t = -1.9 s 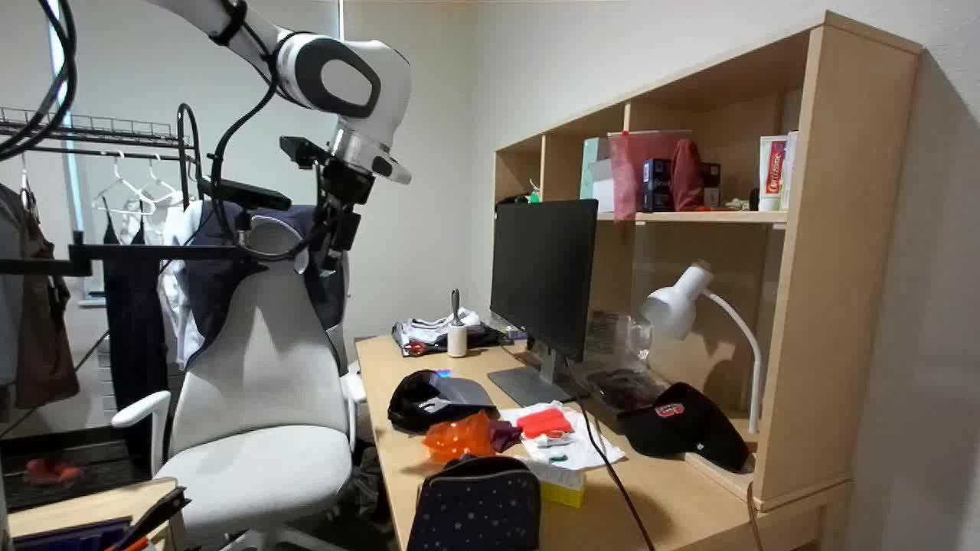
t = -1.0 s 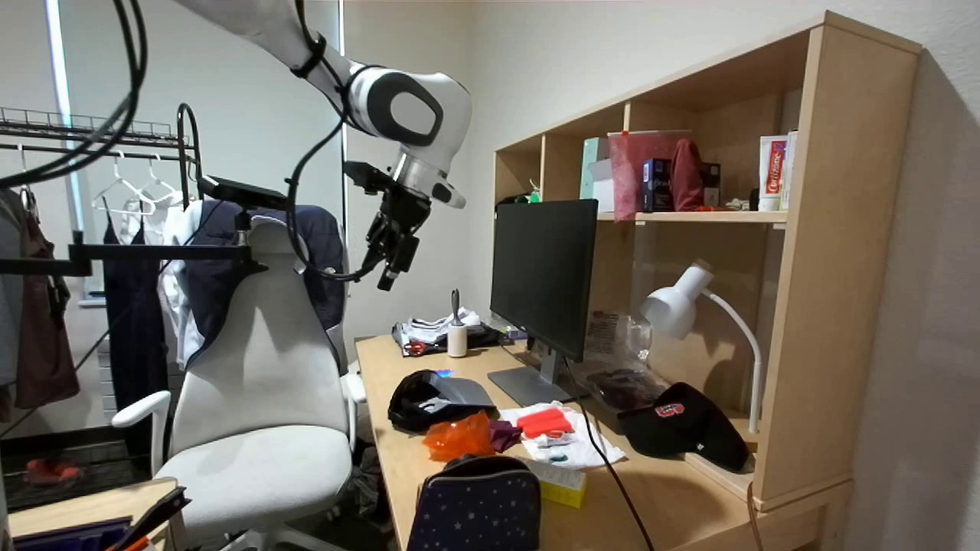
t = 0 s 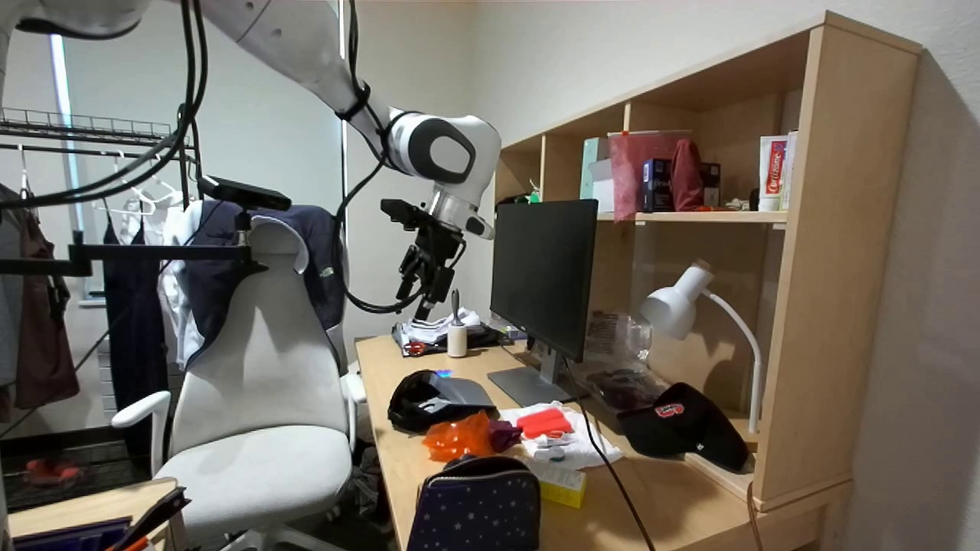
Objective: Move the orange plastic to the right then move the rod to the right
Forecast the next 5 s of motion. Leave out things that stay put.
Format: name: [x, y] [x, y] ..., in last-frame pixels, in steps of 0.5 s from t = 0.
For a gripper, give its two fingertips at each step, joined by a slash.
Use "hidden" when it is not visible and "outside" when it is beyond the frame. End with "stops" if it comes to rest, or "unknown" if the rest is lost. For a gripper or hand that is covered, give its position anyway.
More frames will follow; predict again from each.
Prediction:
orange plastic bag: [459, 439] [459, 439] [459, 439] [459, 439] [459, 439] [459, 439] [461, 440] [462, 441] [467, 437] [472, 432] [477, 428]
gripper: [419, 319]/[402, 302] [425, 359]/[407, 339] [426, 404]/[407, 383] [435, 409]/[410, 389] [465, 422]/[428, 409] [465, 432]/[427, 418] [468, 446]/[429, 431] [473, 443]/[433, 431] [475, 456]/[440, 445] [464, 455]/[449, 449] [466, 432]/[463, 431]

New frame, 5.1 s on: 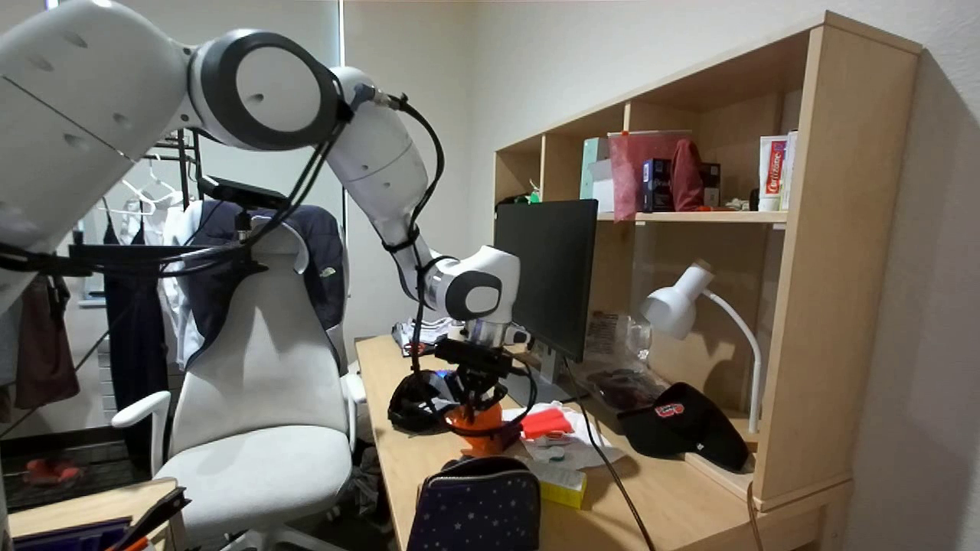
orange plastic bag: [478, 427] [507, 384] [522, 348] [533, 346] [557, 370] [589, 405] [621, 439] [621, 467] [611, 493] stops
gripper: [469, 426]/[466, 425] [498, 378]/[494, 377] [513, 337]/[510, 335] [513, 340]/[509, 339] [564, 350]/[560, 349] [596, 382]/[592, 381] [618, 423]/[615, 421] [616, 466]/[613, 463] [595, 492]/[591, 489] [604, 498]/[591, 484] [621, 460]/[591, 431]

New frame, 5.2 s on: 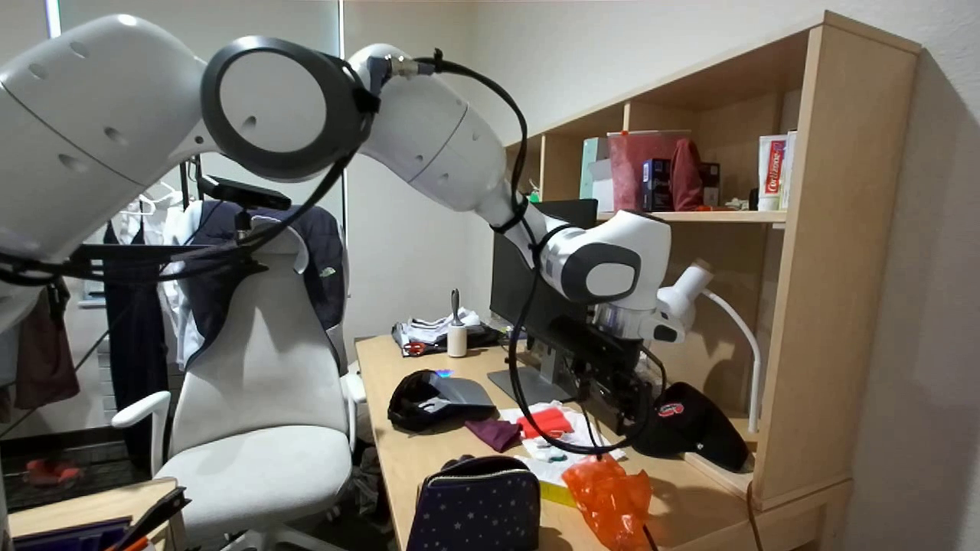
gripper: [620, 434]/[584, 404] [606, 370]/[571, 344] [561, 326]/[528, 304] [560, 333]/[527, 310] [540, 363]/[512, 338] [507, 402]/[481, 374] [503, 408]/[475, 381] [484, 412]/[453, 397] [474, 418]/[442, 406] [477, 432]/[444, 423] [469, 426]/[435, 418]

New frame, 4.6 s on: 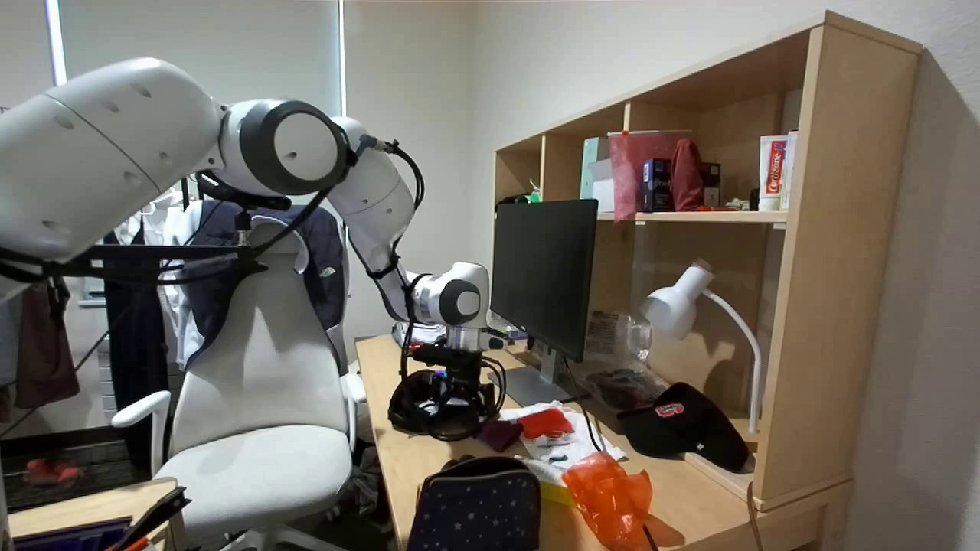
gripper: [477, 433]/[443, 424] [468, 423]/[433, 415] [464, 427]/[429, 418] [461, 429]/[429, 418] [447, 445]/[420, 430] [445, 438]/[422, 423] [430, 434]/[407, 420] [422, 440]/[403, 428] [420, 439]/[412, 434] [417, 436]/[415, 435] [424, 428]/[421, 427]

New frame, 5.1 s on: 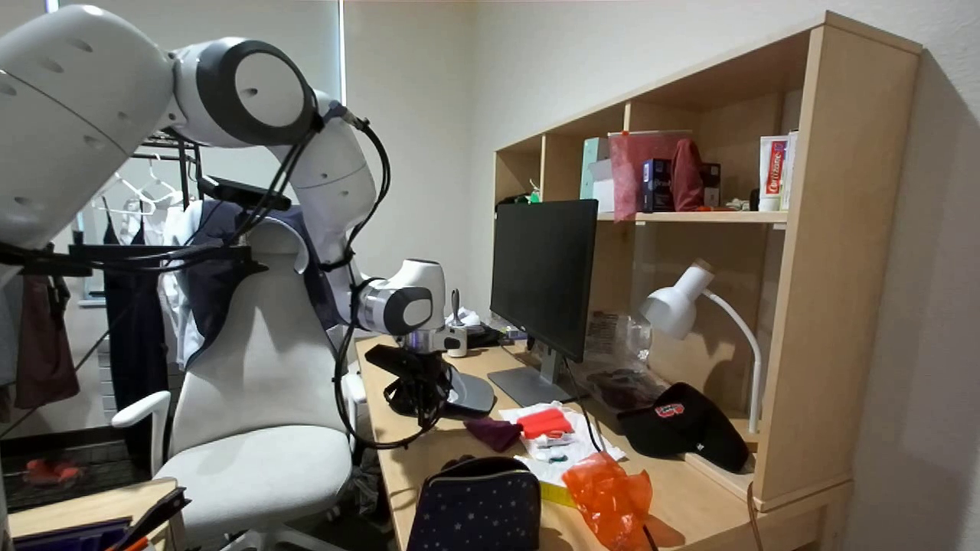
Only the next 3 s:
gripper: [425, 426]/[423, 424] [428, 415]/[426, 414] [433, 419]/[430, 417] [453, 429]/[450, 426] [427, 442]/[413, 426] [433, 396]/[411, 376] [422, 362]/[402, 345]

